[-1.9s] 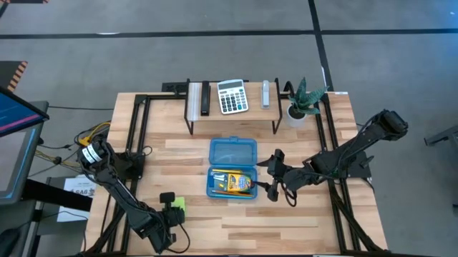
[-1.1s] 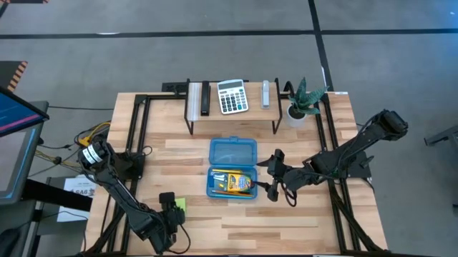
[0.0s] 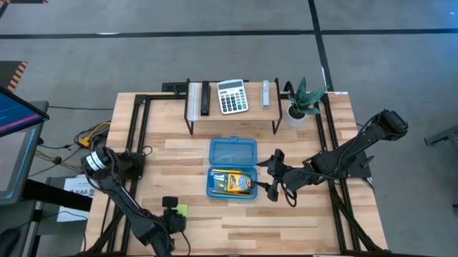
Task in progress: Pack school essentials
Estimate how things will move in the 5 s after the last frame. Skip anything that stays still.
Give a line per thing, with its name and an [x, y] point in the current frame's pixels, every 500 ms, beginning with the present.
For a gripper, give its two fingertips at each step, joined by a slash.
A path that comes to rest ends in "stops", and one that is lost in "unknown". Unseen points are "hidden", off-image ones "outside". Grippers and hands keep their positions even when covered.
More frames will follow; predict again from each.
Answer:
green sticky note pad: [179, 211] [180, 208] [195, 197] [210, 186] [222, 176] stops
robot's left gripper: [180, 213]/[179, 217] [179, 210]/[179, 211] [207, 190]/[207, 191] [221, 182]/[220, 185] [220, 176]/[219, 187] [224, 176]/[223, 183] [213, 179]/[212, 185] [220, 177]/[220, 183] [219, 175]/[219, 181] [207, 163]/[208, 169] [204, 156]/[205, 161]
robot's right gripper: [253, 182]/[257, 164] [253, 181]/[257, 164] [253, 181]/[257, 164] [254, 181]/[258, 164] [254, 181]/[258, 164] [254, 181]/[258, 164] [254, 181]/[258, 164] [254, 181]/[258, 164] [254, 181]/[259, 164] [254, 178]/[259, 161] [259, 163]/[264, 154]

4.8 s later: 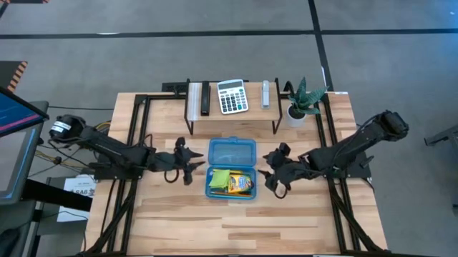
green sticky note pad: [220, 178] [220, 178] [220, 178] [220, 178] [220, 178] [221, 182] [223, 185] [224, 189] [224, 191] [223, 193] [222, 195]
blue plastic pencil case: [232, 168] [232, 168] [232, 168] [232, 168] [232, 168] [232, 170] [233, 173] [234, 175] [233, 180] [232, 186] [231, 192]
robot's left gripper: [204, 156]/[205, 162] [198, 153]/[200, 158] [200, 153]/[200, 153] [204, 151]/[204, 152] [206, 151]/[206, 151] [207, 152]/[207, 152] [210, 149]/[210, 149] [213, 150]/[213, 150] [215, 158]/[215, 158] [212, 182]/[212, 182] [222, 204]/[222, 204]
robot's right gripper: [257, 170]/[263, 156] [264, 153]/[265, 152] [264, 149]/[264, 149] [265, 145]/[265, 145] [264, 147]/[264, 147] [256, 148]/[256, 148] [255, 146]/[255, 146] [253, 146]/[253, 146] [251, 155]/[251, 155] [250, 177]/[250, 177] [243, 187]/[243, 187]

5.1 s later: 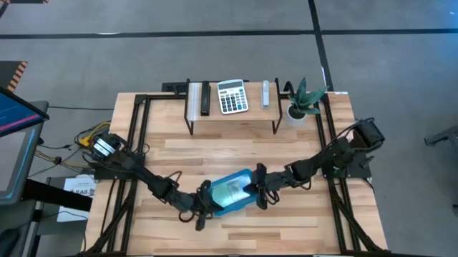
green sticky note pad: [221, 196] [222, 195] [223, 193] [224, 192] [227, 193] [230, 193] [232, 193] [232, 193] [232, 193] [228, 191] [223, 186]
blue plastic pencil case: [231, 193] [233, 193] [233, 193] [234, 193] [237, 195] [240, 197] [241, 198] [242, 198] [242, 197] [239, 193] [234, 188]
yellow crayon box: [240, 190] [242, 191] [243, 191] [244, 192] [247, 196] [249, 200] [251, 202] [251, 201] [251, 200] [248, 195] [243, 187]
robot's left gripper: [223, 209]/[223, 209] [221, 209]/[221, 209] [221, 206]/[221, 206] [221, 205]/[221, 205] [220, 203]/[220, 203] [220, 203]/[220, 203] [221, 203]/[221, 203] [221, 203]/[221, 203] [221, 203]/[221, 203] [222, 203]/[222, 203] [225, 195]/[225, 195]
robot's right gripper: [243, 190]/[243, 189] [246, 198]/[246, 198] [248, 198]/[248, 198] [248, 200]/[248, 199] [256, 207]/[256, 206] [260, 208]/[260, 208] [259, 209]/[259, 209] [262, 217]/[262, 217] [264, 210]/[264, 210] [265, 207]/[265, 207] [258, 192]/[258, 192]

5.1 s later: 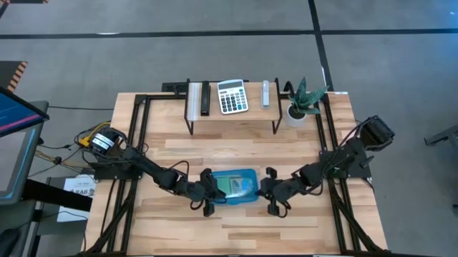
robot's left gripper: [225, 194]/[225, 194] [225, 194]/[225, 194] [223, 194]/[223, 194] [224, 194]/[224, 194] [222, 196]/[222, 196] [227, 178]/[227, 178] [222, 134]/[222, 134] [212, 116]/[212, 116] [195, 116]/[195, 116] [181, 126]/[181, 126] [173, 131]/[173, 131]
robot's right gripper: [256, 193]/[256, 193] [249, 187]/[249, 186] [247, 187]/[247, 186] [248, 187]/[248, 187] [249, 188]/[249, 188] [250, 180]/[250, 180] [268, 155]/[268, 154] [289, 138]/[289, 138] [300, 135]/[300, 134] stops

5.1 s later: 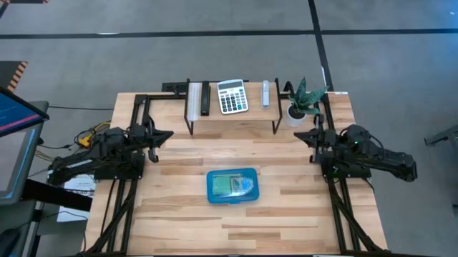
robot's right gripper: [295, 134]/[295, 134] [289, 132]/[289, 132] [289, 126]/[290, 125] stops

